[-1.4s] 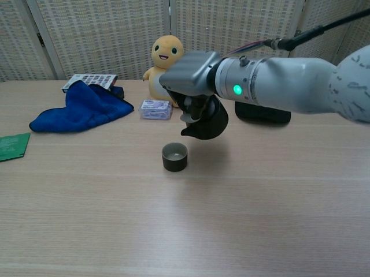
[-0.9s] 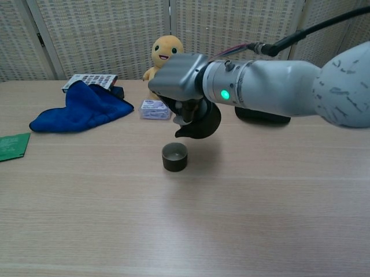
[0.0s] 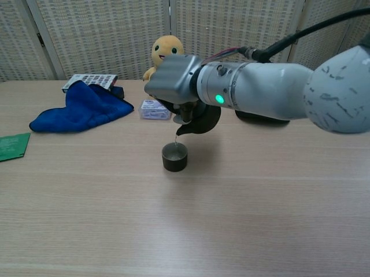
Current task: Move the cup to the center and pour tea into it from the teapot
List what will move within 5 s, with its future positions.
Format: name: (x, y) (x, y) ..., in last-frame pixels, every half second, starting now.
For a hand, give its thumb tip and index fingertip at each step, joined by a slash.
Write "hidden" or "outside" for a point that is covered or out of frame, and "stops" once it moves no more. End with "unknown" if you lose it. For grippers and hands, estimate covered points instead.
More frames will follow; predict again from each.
black teapot: (195, 111) (193, 110) (193, 111) (195, 114) (201, 117) (227, 120) (260, 123) (272, 129) (278, 137) (275, 145) (275, 149)
silver five-fingered robot hand: (174, 119)/(177, 106) (173, 119)/(176, 106) (174, 121)/(177, 108) (174, 122)/(178, 108) (179, 121)/(185, 103) (206, 116)/(217, 95) (242, 117)/(260, 92) (258, 128)/(278, 96) (266, 140)/(284, 109) (268, 149)/(284, 119) (271, 156)/(283, 127)

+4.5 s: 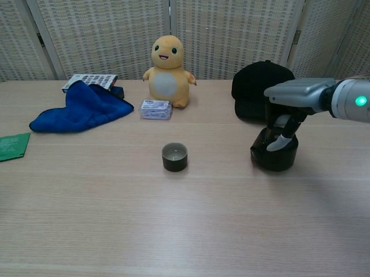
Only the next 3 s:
silver five-fingered robot hand: (268, 149)/(284, 119) (271, 155)/(283, 126) (272, 155)/(278, 137) (279, 138)/(259, 102) (297, 117)/(273, 72) outside outside

